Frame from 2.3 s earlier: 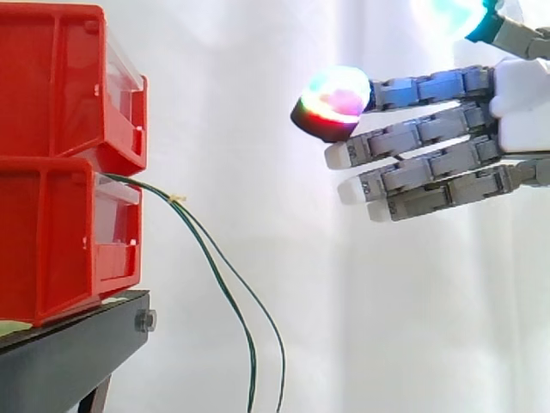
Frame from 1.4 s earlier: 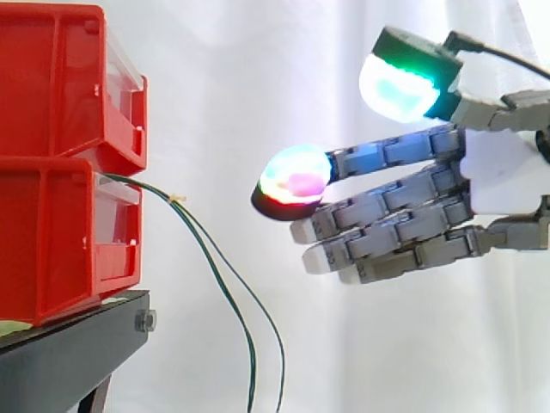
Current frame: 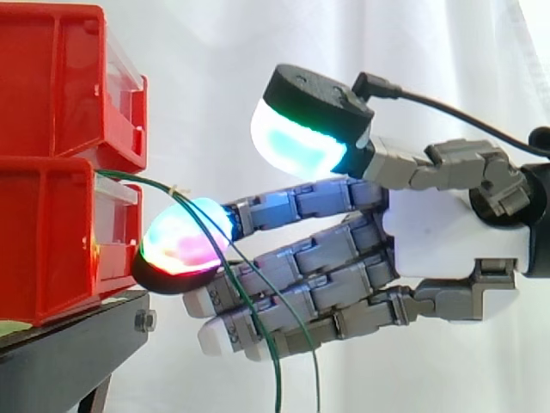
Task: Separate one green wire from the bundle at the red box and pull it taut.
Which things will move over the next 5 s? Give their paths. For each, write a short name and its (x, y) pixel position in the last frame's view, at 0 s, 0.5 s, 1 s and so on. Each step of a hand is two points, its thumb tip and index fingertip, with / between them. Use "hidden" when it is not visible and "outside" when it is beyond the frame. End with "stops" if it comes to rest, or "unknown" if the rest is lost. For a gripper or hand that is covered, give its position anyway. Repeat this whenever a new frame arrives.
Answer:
single green wire: (253, 267) (252, 259) (240, 268) (235, 269) (241, 263) (263, 251) (315, 215) (342, 183) (348, 160) (359, 134) (370, 108)
green wire bundle with yellow tie: (227, 267) (224, 260) (212, 267) (210, 268) (227, 266) (260, 256) (318, 220) (347, 187) (353, 165) (365, 143) (377, 120)
five-fingered robot hand: (263, 148)/(156, 227) (248, 126)/(135, 211) (228, 157)/(110, 259) (212, 171)/(98, 287) (244, 187)/(155, 308) (258, 167)/(182, 278) (268, 107)/(207, 205) (277, 65)/(227, 153) (277, 57)/(239, 127) (274, 54)/(252, 100) (271, 51)/(264, 73)

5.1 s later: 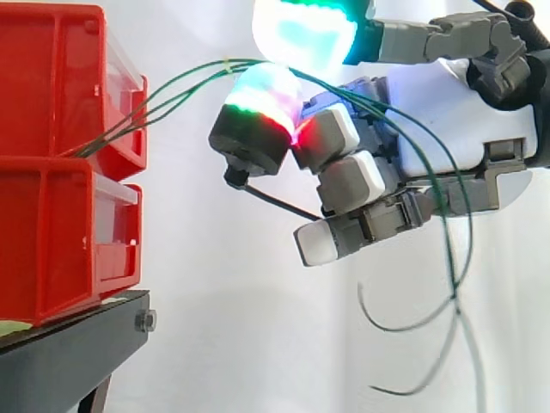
single green wire: (372, 102) (384, 86) (373, 96) (373, 101) (358, 93) (349, 89) (349, 91) (348, 90) (345, 82) (341, 80) (339, 83)
green wire bundle with yellow tie: (379, 115) (395, 102) (376, 102) (378, 107) (375, 103) (375, 104) (381, 114) (382, 125) (378, 130) stops
five-fingered robot hand: (271, 51)/(266, 68) (269, 38)/(269, 63) (271, 48)/(271, 59) (274, 48)/(274, 63) (278, 37)/(277, 64) (281, 29)/(279, 66) (282, 27)/(278, 68) (278, 30)/(278, 68) (281, 47)/(278, 62) (276, 41)/(278, 60) (278, 46)/(282, 62)

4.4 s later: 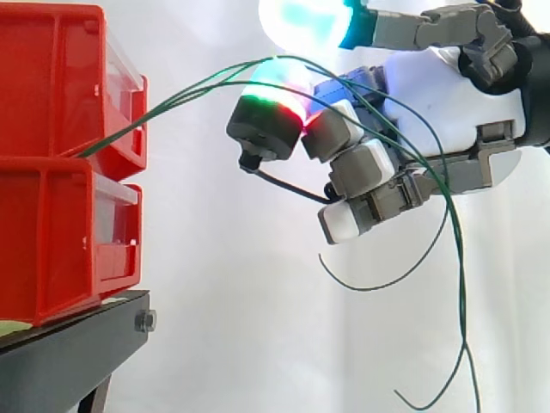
single green wire: (341, 80) (340, 82) (338, 84) (338, 87) (338, 91) (336, 91) (334, 90) (332, 89) (331, 93) (331, 97) (322, 110)
green wire bundle with yellow tie: (376, 128) (376, 130) (376, 132) (376, 134) (376, 134) (375, 135) (373, 135) (372, 136) (363, 147) (353, 159) (331, 181)
five-fingered robot hand: (276, 40)/(278, 60) (278, 45)/(282, 61) (280, 50)/(285, 62) (280, 54)/(287, 64) (279, 58)/(287, 66) (279, 59)/(287, 65) (279, 58)/(287, 64) (280, 57)/(287, 63) (296, 69)/(300, 76) (311, 81)/(313, 89) (324, 101)/(322, 111)

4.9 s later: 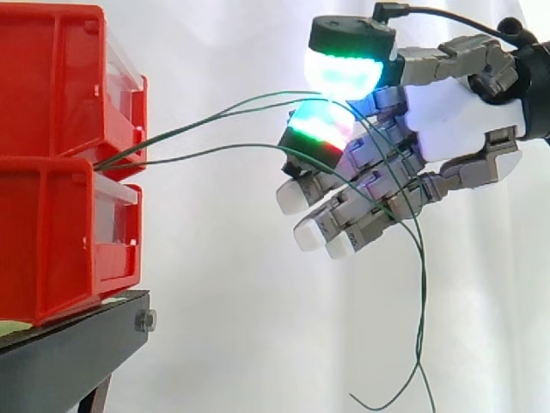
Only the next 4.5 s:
single green wire: (331, 101) (285, 150) (288, 177) (322, 167) (341, 120) (333, 97) stops
green wire bundle with yellow tie: (345, 168) (274, 233) (242, 257) (236, 258) stops
five-fingered robot hand: (324, 90)/(323, 100) (325, 145)/(317, 154) (352, 175)/(347, 185) (367, 165)/(369, 175) (345, 115)/(354, 125) (334, 92)/(346, 99) stops

